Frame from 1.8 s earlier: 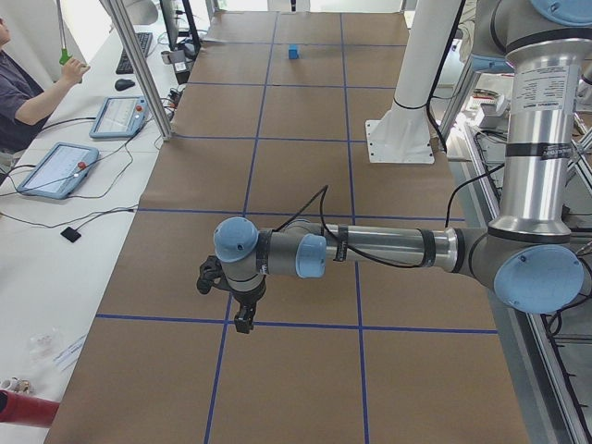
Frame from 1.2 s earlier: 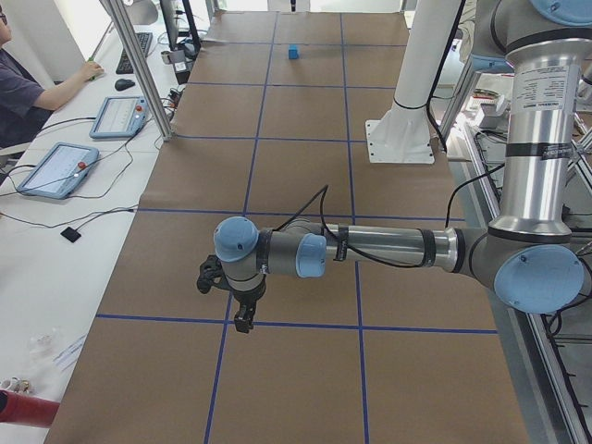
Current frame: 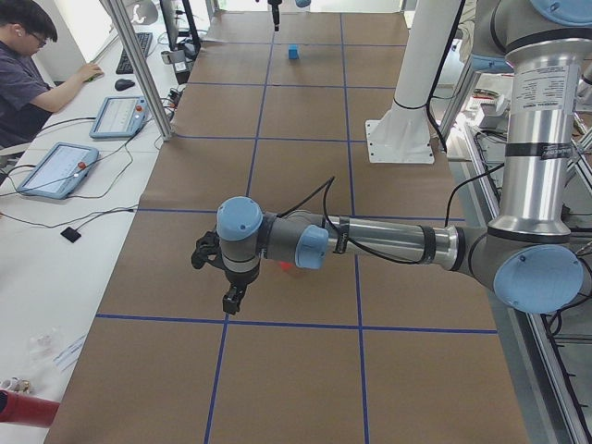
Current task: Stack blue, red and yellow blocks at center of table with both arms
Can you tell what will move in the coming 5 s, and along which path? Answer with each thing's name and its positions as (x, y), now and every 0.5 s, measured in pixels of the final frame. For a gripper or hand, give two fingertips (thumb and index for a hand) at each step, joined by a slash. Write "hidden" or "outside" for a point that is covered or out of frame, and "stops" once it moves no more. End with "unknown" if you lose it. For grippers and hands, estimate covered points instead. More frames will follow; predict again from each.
blue block: (293, 52) (293, 52) (293, 52) (293, 52) (292, 52) (292, 52) (288, 53) (280, 55) (278, 83) (277, 115) (279, 125)
hand on the right: (93, 68)/(103, 72) (93, 66)/(102, 68) (92, 65)/(100, 65) (86, 65)/(93, 63) (76, 67)/(79, 63) (65, 68)/(65, 64) (64, 68)/(62, 63) (75, 64)/(71, 60) (99, 71)/(101, 71) (123, 79)/(133, 83) (123, 79)/(133, 83)
robot's right gripper: (278, 33)/(276, 26) (278, 47)/(278, 39) (282, 53)/(282, 45) (287, 55)/(286, 46) (294, 55)/(293, 47) (296, 56)/(296, 51) (293, 52)/(293, 47) (284, 56)/(283, 50) (283, 87)/(283, 80) (280, 121)/(282, 114) (282, 133)/(284, 125)

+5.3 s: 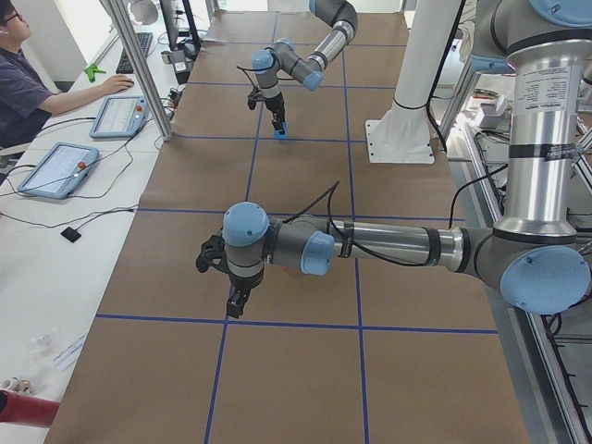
red block: (286, 257) (286, 257) (286, 257) (286, 257) (286, 257) (286, 257) (286, 257) (286, 258) (286, 258) (287, 259) (285, 220)
robot's left gripper: (239, 311)/(254, 282) (239, 311)/(254, 282) (239, 305)/(252, 275) (251, 270)/(252, 241) (261, 263)/(254, 238) (279, 269)/(271, 247) (287, 270)/(279, 248) (288, 267)/(280, 246) (292, 267)/(285, 247) (292, 267)/(287, 252) (288, 253)/(285, 241)
robot's right gripper: (283, 135)/(285, 127) (284, 138)/(286, 130) (279, 133)/(282, 120) (262, 101)/(266, 91) (258, 74)/(259, 65) (259, 62)/(259, 53) stops

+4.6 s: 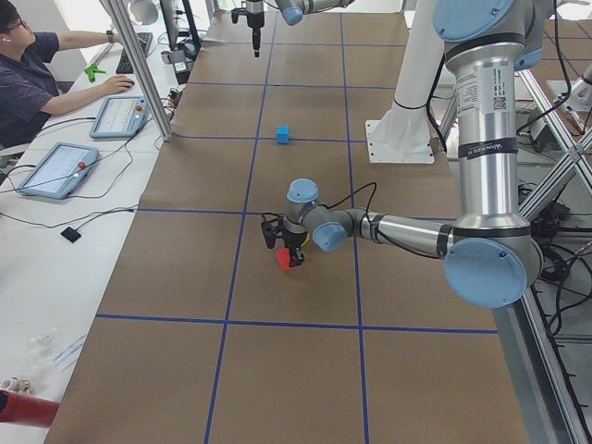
red block: (287, 259) (285, 212) (282, 166) (279, 130) (276, 117) (276, 120) (276, 122) stops
hand on the right: (123, 79)/(133, 82) (123, 79)/(133, 82) (123, 79)/(133, 82) (123, 79)/(133, 82) (123, 79)/(133, 82) (123, 79)/(133, 82) (123, 79)/(133, 82) (123, 79)/(133, 82) (118, 76)/(128, 79) (112, 72)/(122, 76) (106, 69)/(115, 72)
hand on the left: (124, 43)/(132, 40) (124, 43)/(132, 40) (124, 43)/(132, 40) (124, 43)/(132, 40) (124, 43)/(132, 40) (124, 43)/(132, 40) (124, 43)/(132, 40) (124, 43)/(132, 40) (109, 51)/(117, 50) (90, 63)/(98, 64) (72, 74)/(78, 77)
robot's left gripper: (291, 266)/(287, 253) (287, 248)/(284, 235) (280, 177)/(280, 167) (282, 130)/(284, 121) (279, 123)/(281, 115) (277, 127)/(280, 120) (278, 129)/(281, 122) (280, 128)/(282, 121) (281, 129)/(283, 122) (281, 129)/(283, 121) (280, 126)/(283, 113)
robot's right gripper: (258, 59)/(259, 50) (260, 58)/(261, 50) (263, 56)/(264, 48) (267, 45)/(268, 36) (276, 25)/(275, 17) (284, 18)/(282, 10) stops

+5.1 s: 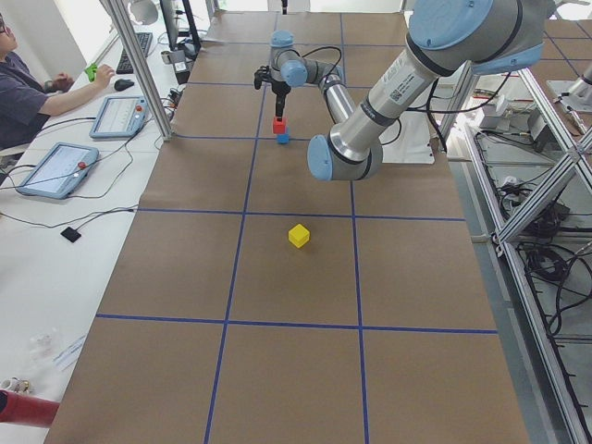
yellow block: (299, 236) (299, 236) (299, 236) (299, 236) (299, 236) (299, 236) (299, 236) (299, 236) (298, 227) (297, 209) (296, 191)
green-handled reacher stick: (105, 51) (101, 50) (76, 43) (36, 33) (21, 40) (7, 49) (2, 53) (1, 56) (11, 58) (31, 59) (50, 61)
hand on the right: (105, 68)/(114, 71) (88, 66)/(95, 70) (66, 66)/(73, 68) (42, 67)/(49, 67) (27, 64)/(33, 61) (12, 60)/(16, 55) (7, 60)/(12, 55) (5, 61)/(11, 58) (10, 64)/(16, 63) (19, 70)/(27, 69) (29, 75)/(37, 76)
hand on the left: (67, 77)/(73, 80) (60, 91)/(66, 93) (56, 97)/(62, 99) stops
robot's left gripper: (280, 122)/(282, 108) (283, 137)/(288, 122) (300, 187)/(301, 169) (293, 207)/(304, 190) (290, 215)/(306, 200) (287, 227)/(303, 212) (286, 237)/(302, 223) (286, 241)/(302, 226) (287, 244)/(303, 229) (292, 239)/(301, 230) (294, 208)/(302, 199)

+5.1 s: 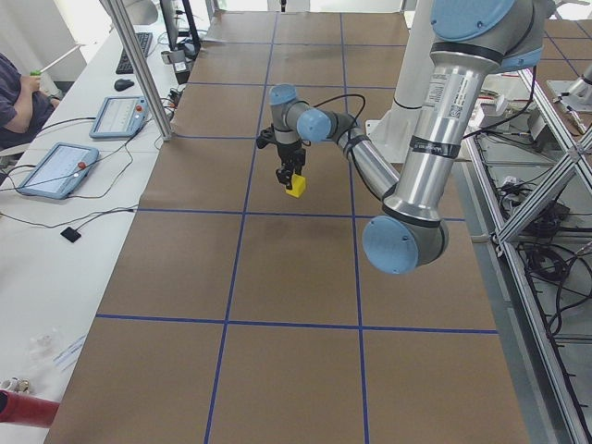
yellow block: (296, 186) (285, 145) (275, 107) (277, 110) (279, 112) (279, 113) (279, 113) (278, 114) (278, 116) (278, 117) hidden
green-handled reacher stick: (56, 61) (59, 65) (63, 69) (62, 59) (62, 49) (74, 39) (80, 32) (80, 30) (76, 37) (71, 42) (65, 46)
hand on the right: (31, 77)/(40, 78) (35, 78)/(43, 80) (38, 79)/(46, 81) (37, 76)/(45, 77) (36, 74)/(44, 74) (51, 61)/(58, 61) (57, 55)/(65, 55) (58, 57)/(66, 57) (56, 67)/(63, 67) (49, 73)/(57, 73) (42, 77)/(50, 77)
robot's left gripper: (290, 192)/(299, 183) (281, 134)/(286, 125) (272, 112)/(275, 104) (274, 113)/(275, 105) (278, 117)/(280, 109) (277, 118)/(279, 110) (276, 118)/(278, 110) (276, 119)/(278, 111) (275, 116)/(278, 102) (275, 117)/(281, 102) (254, 187)/(266, 169)

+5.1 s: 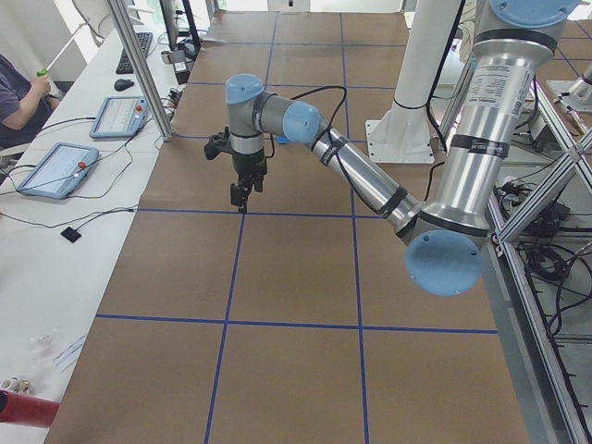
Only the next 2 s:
robot's left gripper: (244, 211)/(259, 191) (234, 302)/(248, 274) (249, 328)/(261, 298) (252, 315)/(262, 285) (253, 312)/(263, 281)

